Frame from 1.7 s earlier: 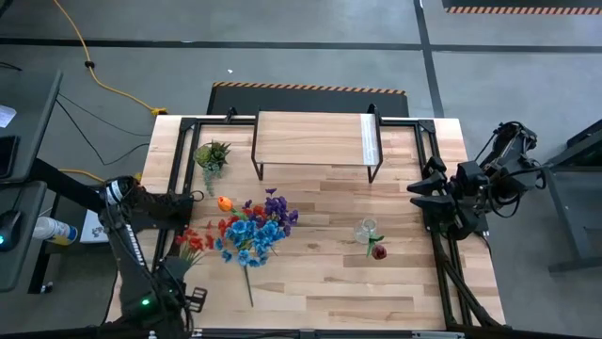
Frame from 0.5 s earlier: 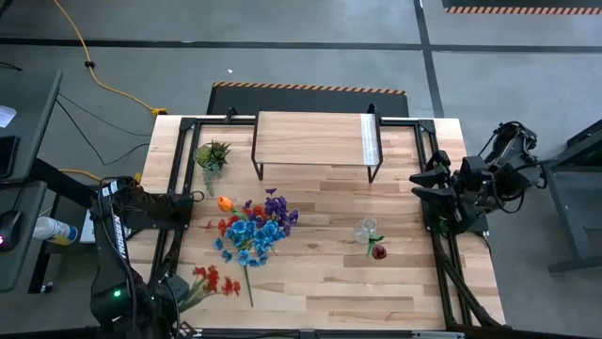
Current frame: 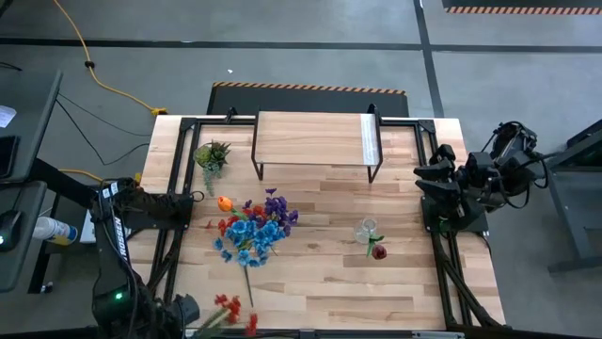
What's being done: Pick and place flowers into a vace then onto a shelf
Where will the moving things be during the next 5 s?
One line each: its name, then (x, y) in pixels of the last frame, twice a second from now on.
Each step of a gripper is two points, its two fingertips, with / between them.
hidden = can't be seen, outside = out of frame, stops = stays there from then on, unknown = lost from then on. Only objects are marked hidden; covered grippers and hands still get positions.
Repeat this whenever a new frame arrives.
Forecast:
red poppy bouquet: (224, 318) (255, 328) (280, 324) (301, 311) (316, 270) (340, 227) (355, 198) (370, 170) (388, 160) (396, 159) (398, 160)
robot's left gripper: outside outside outside (259, 334)/(259, 337) (283, 286)/(283, 290) (312, 237)/(312, 241) (330, 203)/(330, 206) (343, 188)/(343, 191) (353, 177)/(353, 180) (360, 178)/(360, 181) (366, 182)/(366, 185)
robot's right gripper: (414, 183)/(411, 172) (413, 181)/(410, 171) (414, 180)/(411, 170) (419, 174)/(416, 164) (425, 182)/(420, 171) (423, 202)/(417, 189) (400, 208)/(393, 192) (385, 201)/(374, 179) (373, 191)/(364, 170) (368, 190)/(359, 169) (368, 189)/(360, 169)

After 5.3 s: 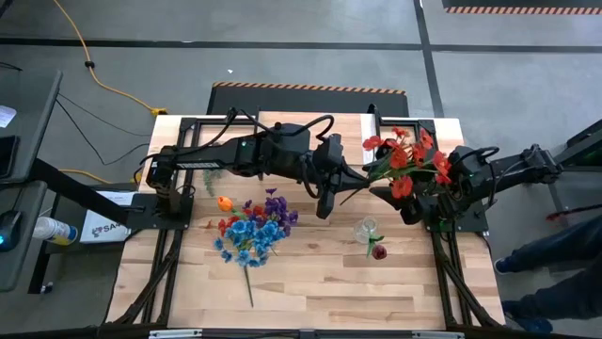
red poppy bouquet: (401, 164) (401, 162) (398, 155) (396, 154) (398, 149) (401, 144) (404, 144) (408, 151) (400, 165) (383, 178) (388, 175)
robot's left gripper: (368, 183)/(368, 186) (369, 183)/(369, 185) (368, 183)/(368, 185) (368, 182)/(368, 185) (369, 181)/(368, 186) (367, 177)/(366, 189) (360, 170)/(360, 190) (328, 160)/(325, 181) (287, 166)/(286, 186) (282, 159)/(283, 179) (256, 150)/(255, 170)
robot's right gripper: (368, 188)/(360, 168) (365, 183)/(360, 169) (363, 175)/(363, 174) (363, 173)/(363, 172) (364, 169)/(364, 169) (365, 167)/(365, 167) (368, 162)/(368, 162) (383, 157)/(383, 157) (389, 189)/(389, 189) (373, 199)/(373, 199) (379, 197)/(379, 197)

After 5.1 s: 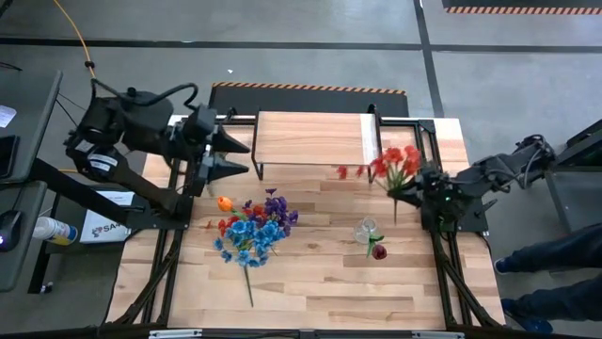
red poppy bouquet: (391, 172) (412, 155) (413, 153) (409, 160) (403, 170) (392, 180) (386, 188) (383, 195) (380, 204) (377, 214) (373, 219)
robot's right gripper: (385, 194)/(385, 194) (400, 173)/(400, 173) (404, 171)/(404, 171) (402, 171)/(402, 171) (393, 185)/(393, 185) (379, 199)/(379, 199) (374, 202)/(374, 202) (374, 204)/(374, 204) (373, 209)/(374, 207) (372, 215)/(373, 208) (374, 224)/(374, 215)

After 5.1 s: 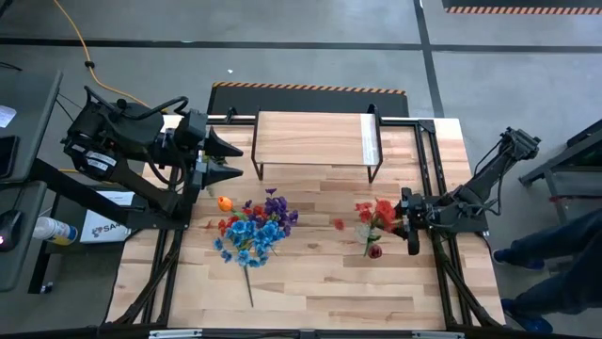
robot's left gripper: (244, 154)/(244, 174) (244, 154)/(244, 174) (239, 152)/(239, 173) (223, 149)/(223, 168) (201, 172)/(203, 183) (197, 208)/(200, 219) (187, 273)/(191, 290) (188, 306)/(197, 323) (195, 317)/(206, 333) (200, 318)/(214, 331) (210, 320)/(226, 328)
robot's right gripper: (375, 226)/(375, 217) (386, 227)/(385, 220) (397, 242)/(394, 237) (408, 242)/(401, 238) (436, 222)/(424, 217) (436, 222)/(424, 216) (436, 221)/(424, 215) (436, 221)/(424, 215) stops

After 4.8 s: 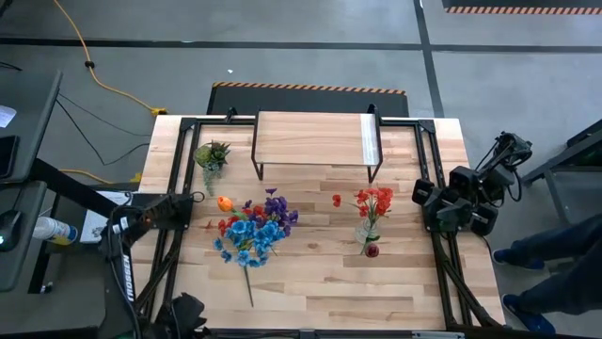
red poppy bouquet: (242, 235) (242, 235) (242, 235) (242, 235) (242, 235) (242, 235) (242, 235) (242, 235) (241, 236) (238, 239) (229, 247)
robot's left gripper: (205, 320)/(220, 331) (228, 309)/(245, 313) (237, 311)/(253, 313) (244, 295)/(258, 296) (243, 292)/(256, 293) (239, 289)/(253, 289) (243, 285)/(256, 285) (240, 286)/(253, 286) (242, 287)/(245, 287) (237, 289)/(238, 289) (226, 292)/(228, 292)
robot's right gripper: (434, 216)/(422, 210) (463, 221)/(448, 214) (487, 219)/(471, 211) (478, 230)/(462, 221) (480, 229)/(464, 220) (480, 225)/(464, 216) (475, 220)/(459, 212) stops

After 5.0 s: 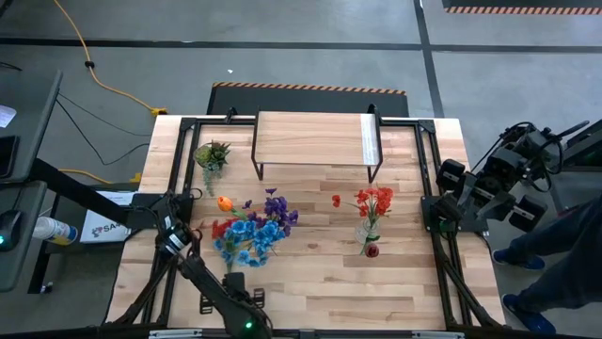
red poppy bouquet: (229, 247) (223, 259) (220, 271) (218, 282) (227, 285) (246, 289) (266, 291) (279, 287) (293, 282) (314, 292) (330, 293)
robot's left gripper: (226, 292)/(228, 292) (218, 308)/(220, 308) (212, 320)/(214, 320) outside outside outside outside (231, 332)/(232, 333) (241, 325)/(242, 326) (253, 336)/(254, 337) (265, 336)/(265, 337)
robot's right gripper: (472, 218)/(457, 210) (472, 218)/(457, 210) (472, 219)/(457, 210) (472, 218)/(457, 209) (469, 215)/(454, 206) (459, 205)/(446, 196) (452, 193)/(441, 183) stops

